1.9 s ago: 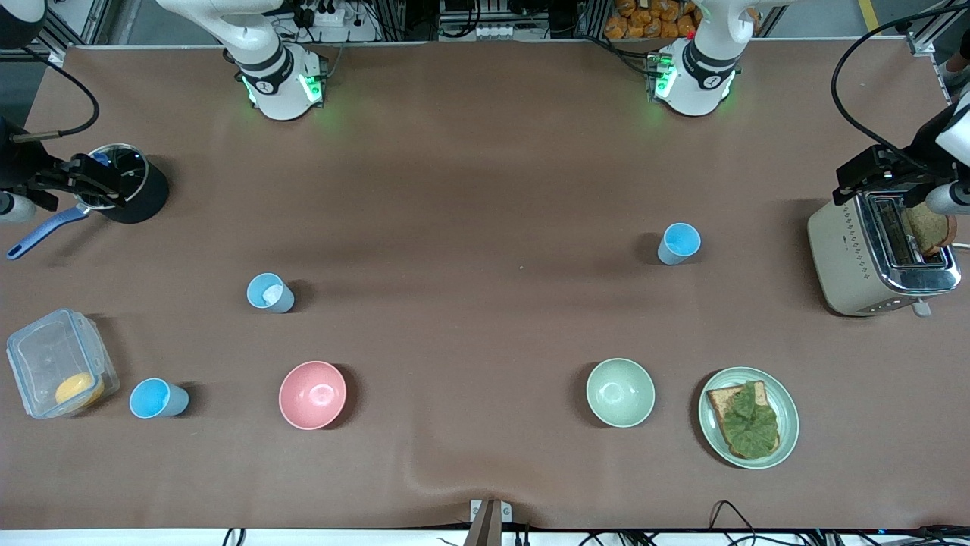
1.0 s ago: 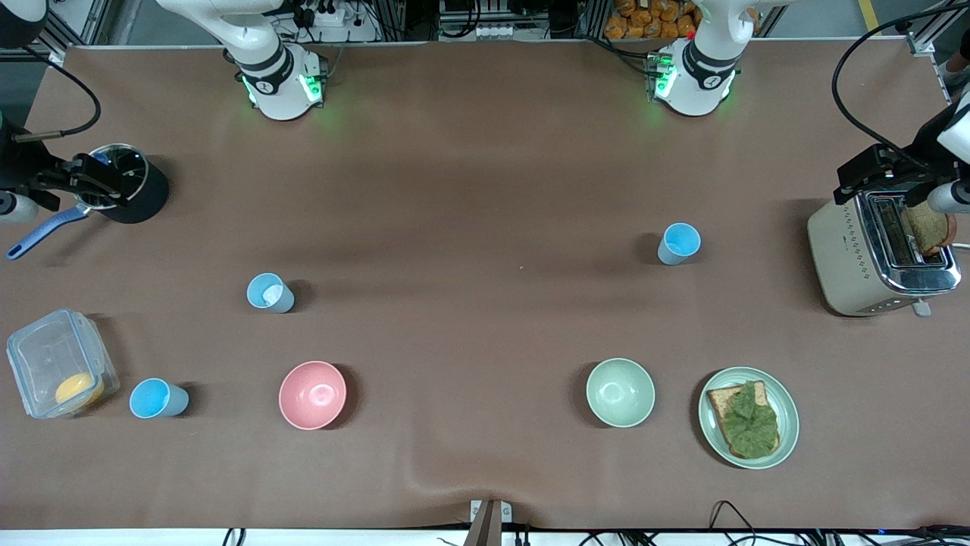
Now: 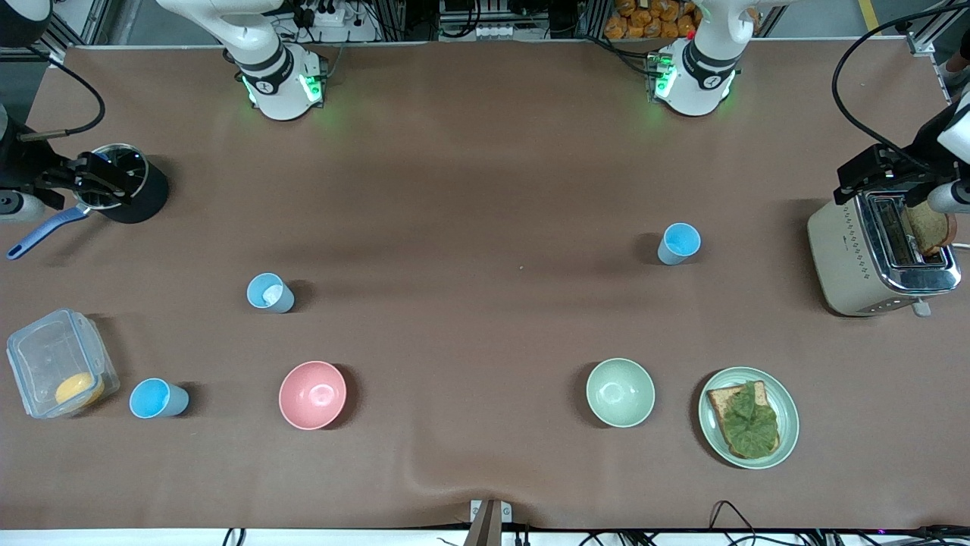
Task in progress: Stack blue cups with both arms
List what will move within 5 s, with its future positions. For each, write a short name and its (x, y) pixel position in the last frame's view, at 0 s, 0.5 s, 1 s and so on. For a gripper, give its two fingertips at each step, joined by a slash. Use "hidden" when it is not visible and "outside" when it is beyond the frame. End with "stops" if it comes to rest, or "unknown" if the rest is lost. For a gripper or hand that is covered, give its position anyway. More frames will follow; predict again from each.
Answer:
pale blue cup: (270, 293) (270, 293) (270, 293) (270, 293) (270, 293) (270, 293) (270, 293) (270, 293) (273, 290) (320, 278) (416, 260)
robot's left gripper: (839, 200)/(904, 201) (839, 200)/(904, 201) (839, 200)/(904, 201) (839, 200)/(904, 201) (839, 200)/(905, 201) (840, 199)/(905, 201) (841, 199)/(906, 201) (841, 199)/(907, 201) (841, 199)/(906, 200) (836, 196)/(901, 198) (824, 206)/(886, 208)
robot's right gripper: (64, 203)/(126, 199) (65, 201)/(127, 198) (65, 201)/(127, 197) (65, 201)/(128, 197) (87, 209)/(146, 205) (171, 263)/(219, 256) (217, 290)/(258, 285) (240, 297)/(266, 294) (257, 293)/(258, 293) (303, 281)/(304, 281) (404, 261)/(405, 261)

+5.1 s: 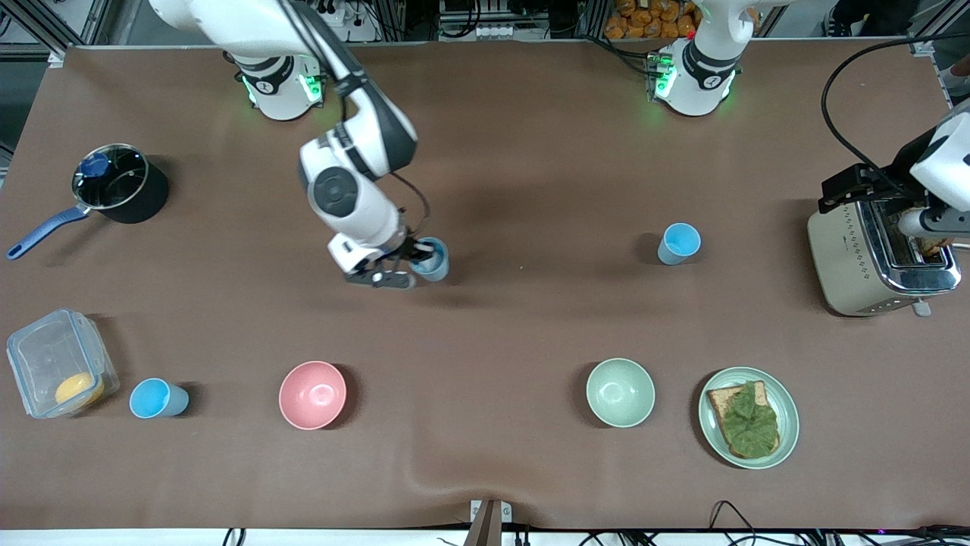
pale blue cup: (429, 258) (478, 255) stops
bright blue cup: (679, 243) (679, 243) (679, 243) (679, 243) (679, 243) (679, 243) (679, 243) (679, 243) (679, 243) (678, 247) (634, 241)
robot's left gripper: (823, 208)/(885, 210) (803, 225)/(861, 228) (719, 244)/(771, 246) (662, 245)/(708, 249) (635, 236)/(678, 239) (634, 232)/(675, 234) (635, 235)/(674, 238) (640, 237)/(674, 240) (659, 239)/(665, 240) (665, 241)/(667, 241) (620, 230)/(621, 231)
robot's right gripper: (416, 260)/(417, 260) (465, 256)/(466, 256) (465, 257)/(477, 259) (422, 260)/(462, 268) (329, 254)/(378, 264) (171, 248)/(224, 253) (54, 226)/(117, 220) (45, 197)/(112, 192) (42, 197)/(108, 193) (34, 196)/(99, 193) (34, 196)/(99, 193)

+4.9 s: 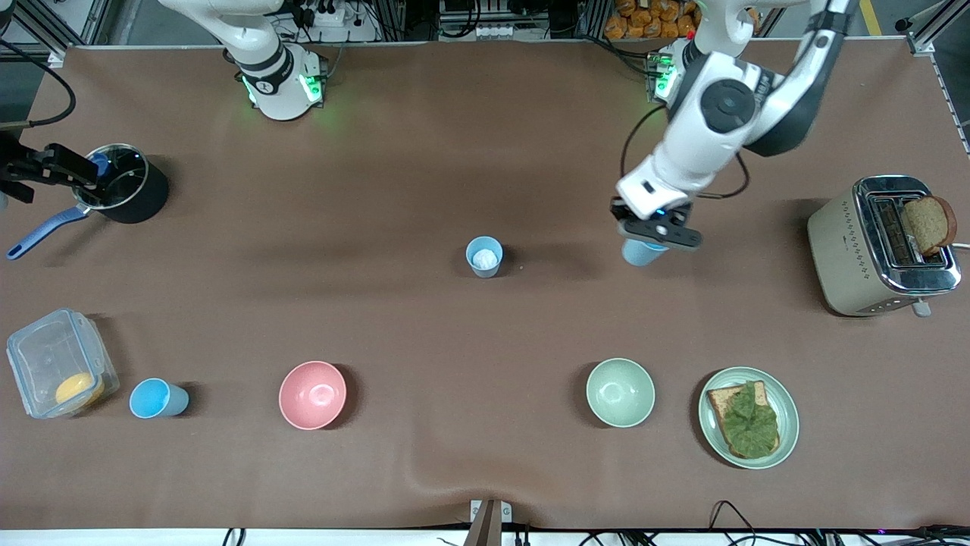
bright blue cup: (644, 244) (584, 227) (529, 233) (494, 241) (487, 243) (486, 247) stops
robot's left gripper: (631, 234)/(633, 235) (566, 211)/(568, 212) (508, 216)/(510, 217) (476, 233)/(478, 234) (469, 235)/(470, 235) (470, 237)/(473, 237) (465, 242)/(488, 243) (478, 251)/(524, 252) (571, 233)/(623, 232) (662, 201)/(718, 201) (744, 165)/(804, 165)

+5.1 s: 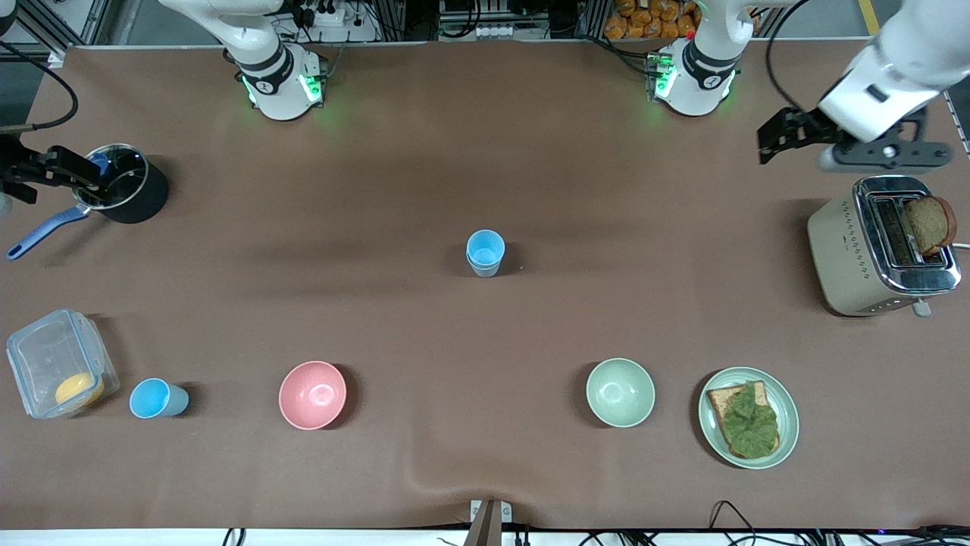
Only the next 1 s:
robot's left gripper: (765, 159)/(825, 161) (797, 147)/(859, 148) (802, 142)/(864, 143)

